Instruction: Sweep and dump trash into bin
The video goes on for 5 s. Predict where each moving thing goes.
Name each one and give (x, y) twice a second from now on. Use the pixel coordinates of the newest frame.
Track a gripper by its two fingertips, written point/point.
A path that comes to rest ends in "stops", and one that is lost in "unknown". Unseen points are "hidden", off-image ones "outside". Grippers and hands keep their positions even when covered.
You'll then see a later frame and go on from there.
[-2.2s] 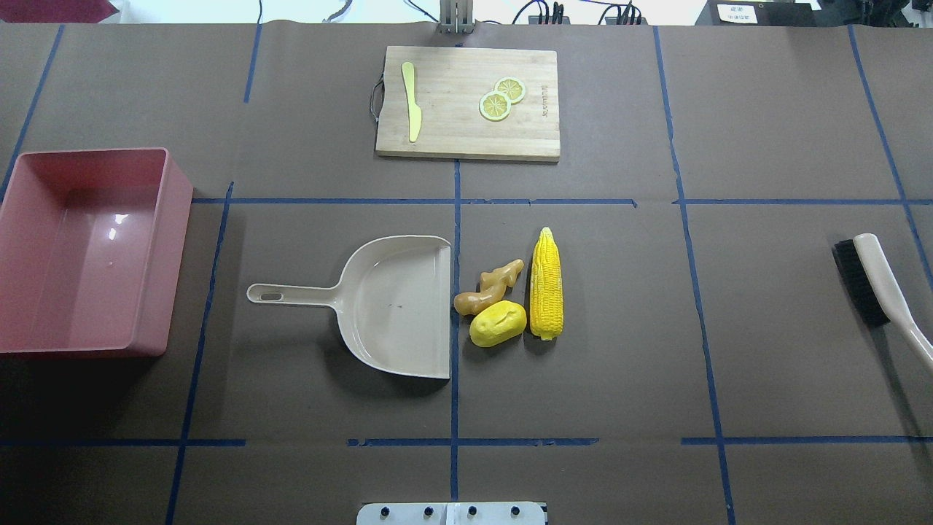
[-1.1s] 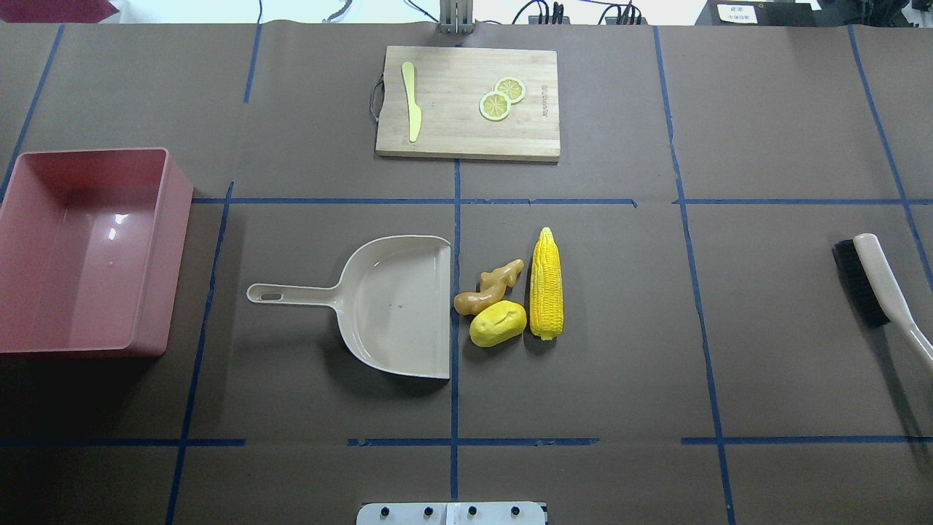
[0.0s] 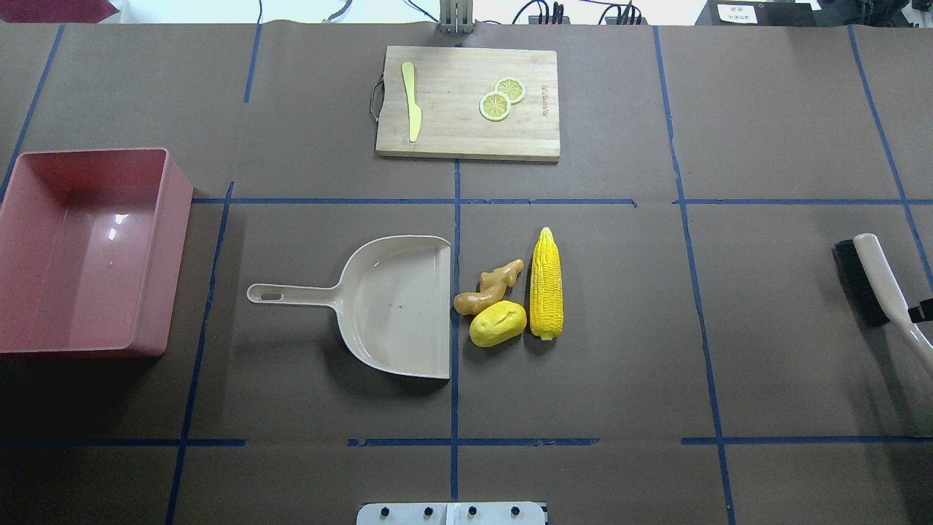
white brush with black bristles: (888, 298) (888, 298) (887, 297) (880, 295) (866, 284) (848, 270) (832, 258) stops
robot's left gripper: outside outside outside outside outside outside (77, 158)/(94, 201) (205, 190)/(211, 237) (273, 212)/(278, 263) (299, 239)/(302, 293) (318, 269)/(318, 323)
robot's right gripper: (911, 316)/outside (888, 339)/outside (890, 348)/(925, 343) (889, 346)/(904, 344) (862, 325)/(877, 323) (837, 305)/(852, 303) stops

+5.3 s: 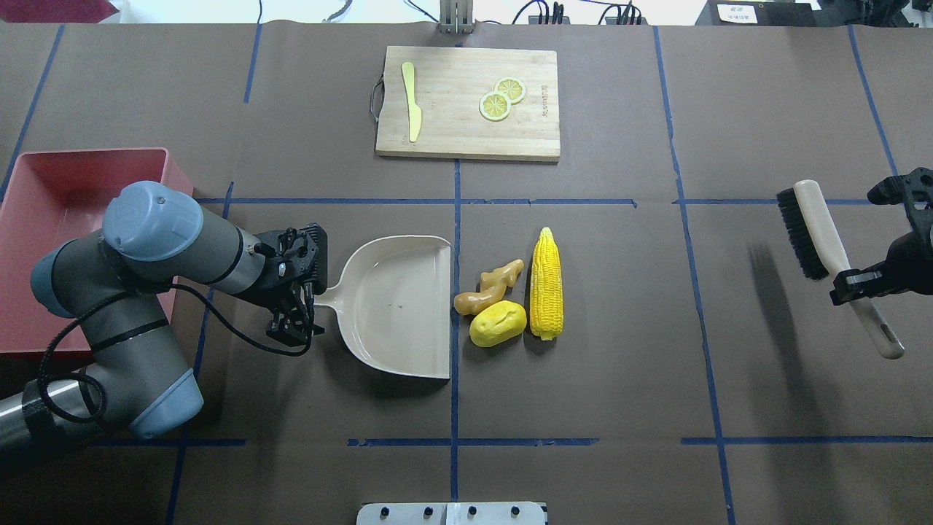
white brush with black bristles: (830, 255) (830, 255) (829, 257) (826, 258) (822, 260) (819, 261) (755, 274) (715, 294) (662, 319) (609, 344) (595, 349)
robot's left gripper: (321, 278)/(320, 331) (329, 286)/(328, 334) (336, 293)/(336, 333) (340, 304)/(340, 325) (329, 299)/(329, 318) (320, 286)/(318, 306) (326, 292)/(323, 312) (329, 293)/(327, 313) stops
robot's right gripper: (832, 301)/(847, 299) (832, 301)/(847, 299) (832, 303)/(847, 301) (829, 303)/(844, 301) (826, 303)/(841, 301) (815, 306)/(830, 304) (753, 318)/(768, 318) (698, 343)/(714, 343) (643, 366)/(659, 367) (595, 387)/(611, 388) (589, 395)/(604, 396)

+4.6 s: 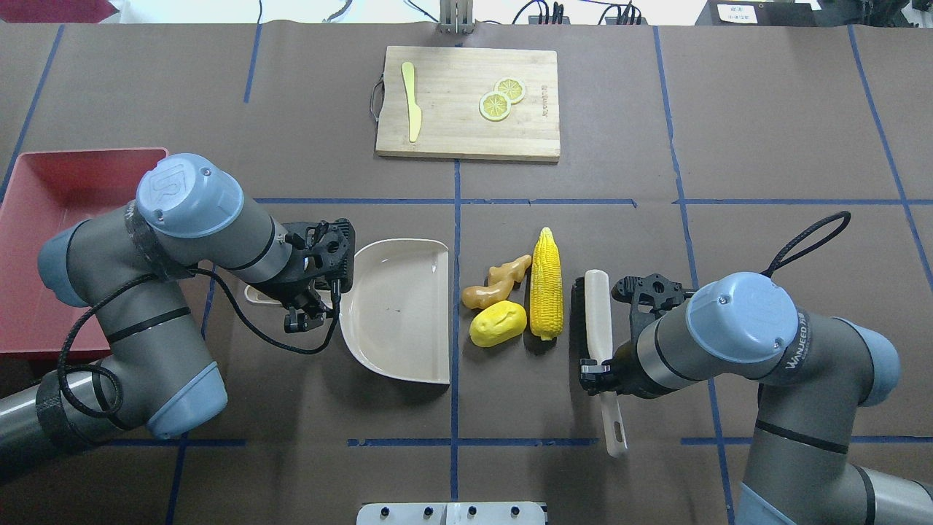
white brush with black bristles: (599, 349) (593, 348) (580, 342) (558, 337) (542, 335) (516, 342) (494, 346) (475, 348) (458, 353) (444, 358) (435, 360)
yellow corn cob: (545, 286) (545, 286) (540, 284) (523, 280) (508, 277) (483, 279) (465, 279) (450, 277) (436, 275) (422, 279) (413, 283)
tan ginger root: (497, 283) (497, 283) (494, 281) (486, 276) (476, 273) (459, 264) (446, 258) (435, 254) (424, 252) (417, 252) (410, 252)
yellow potato: (497, 324) (497, 324) (493, 325) (481, 327) (469, 332) (452, 335) (438, 339) (426, 347) (415, 357) (401, 356) (389, 352)
robot's right gripper: (591, 390)/(606, 391) (589, 394)/(604, 396) (569, 385)/(584, 386) (543, 380)/(558, 380) (534, 377)/(548, 377) (507, 386)/(521, 385) (486, 386)/(501, 385) (468, 391)/(483, 389) (454, 395)/(469, 392) (439, 401)/(454, 398) (430, 404)/(446, 400)

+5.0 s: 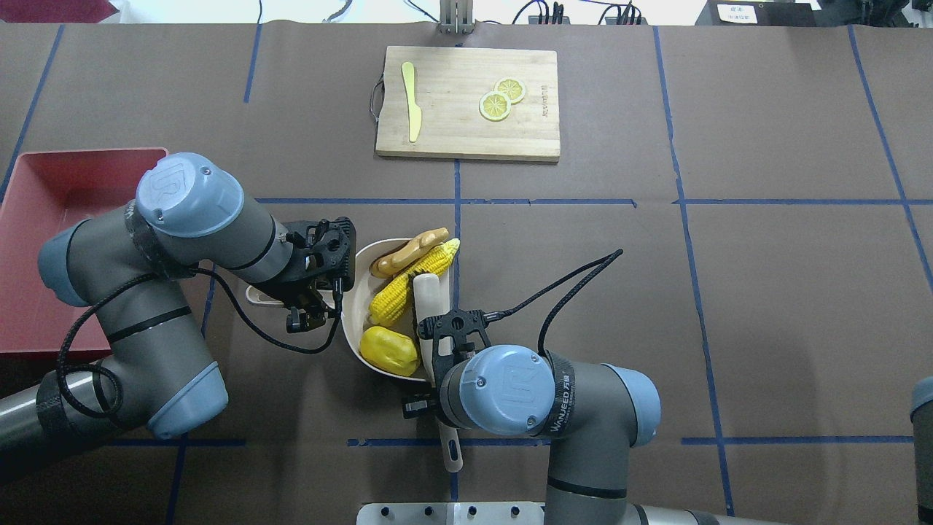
beige dustpan: (376, 306) (376, 306) (376, 306) (378, 304) (388, 296) (396, 280) (378, 251) (309, 218) (211, 184) (116, 158) (27, 142)
white brush with black bristles: (434, 360) (432, 360) (435, 362) (456, 357) (496, 329) (542, 298) (572, 283) (584, 280) stops
yellow corn cob: (413, 283) (411, 283) (411, 283) (414, 282) (421, 270) (424, 250) (402, 222) (331, 189) (233, 154) (136, 123) (37, 103)
tan ginger root: (410, 252) (410, 252) (410, 252) (412, 250) (415, 239) (414, 221) (386, 198) (314, 168) (217, 135) (121, 105) (28, 83)
yellow potato: (389, 351) (386, 349) (386, 349) (389, 347) (399, 339) (410, 324) (394, 298) (324, 263) (223, 224) (125, 193) (29, 175)
robot's left gripper: (334, 297)/(333, 317) (334, 297)/(333, 317) (334, 298)/(333, 317) (335, 296)/(334, 316) (338, 292)/(337, 312) (348, 283)/(350, 303) (329, 266)/(331, 286) (281, 228)/(284, 246) (171, 189)/(174, 206) (56, 189)/(56, 207) outside
robot's right gripper: (430, 404)/(445, 401) (425, 405)/(441, 402) (430, 407)/(446, 404) (446, 408)/(463, 404) (486, 380)/(503, 378) (538, 346)/(554, 344) (570, 329)/(587, 328) (579, 329)/(596, 328) stops

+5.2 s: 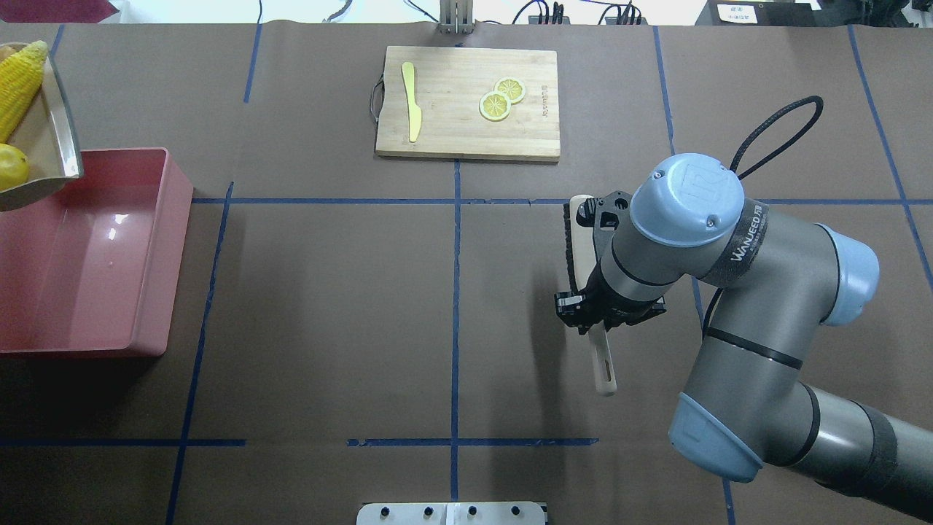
beige dustpan: (0, 137) (0, 128) (0, 120) (0, 130) (0, 139) (0, 149) (0, 161) (0, 179) (0, 189) (0, 183) (0, 172)
yellow corn cob: (7, 96) (4, 87) (0, 80) (0, 94) (0, 109) (0, 124) (0, 136) (11, 168) (22, 197) stops
tan ginger root: (0, 76) hidden hidden hidden hidden hidden (0, 118) (5, 138) (15, 160) (16, 163) (48, 173)
yellow potato: (0, 169) hidden hidden hidden hidden hidden (0, 209) (0, 223) (0, 235) (0, 236) hidden

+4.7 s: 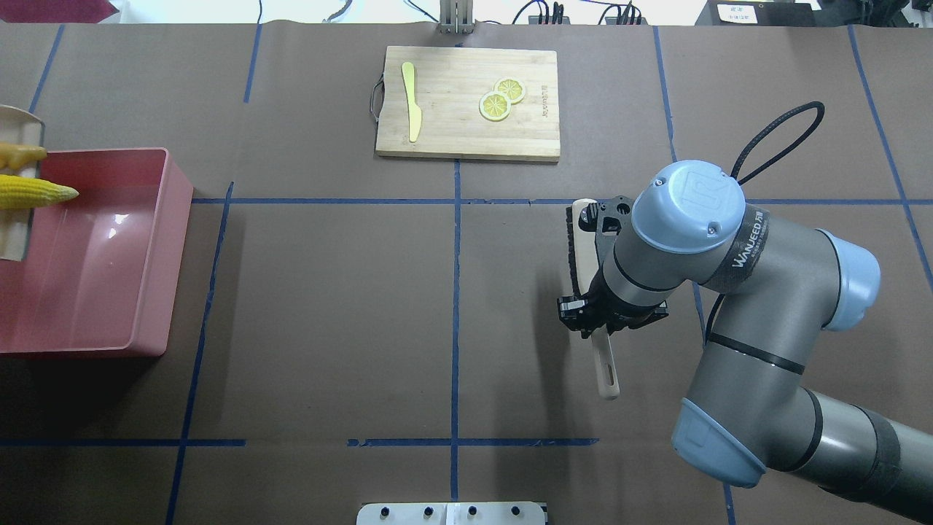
beige dustpan: (0, 176) (0, 169) (0, 166) (0, 151) (0, 109) (20, 74) (103, 91) (243, 173) (336, 246) (381, 308) (390, 320)
yellow corn cob: (15, 193) (28, 207) (63, 202) (77, 222) stops
tan ginger root: (9, 156) (82, 188) (119, 202) stops
yellow potato: hidden hidden (66, 292) (82, 327) stops
robot's left gripper: outside outside outside outside outside outside (28, 117)/(37, 131) (201, 183)/(205, 200) (301, 274)/(301, 294) (343, 307)/(341, 326) (345, 304)/(342, 326)

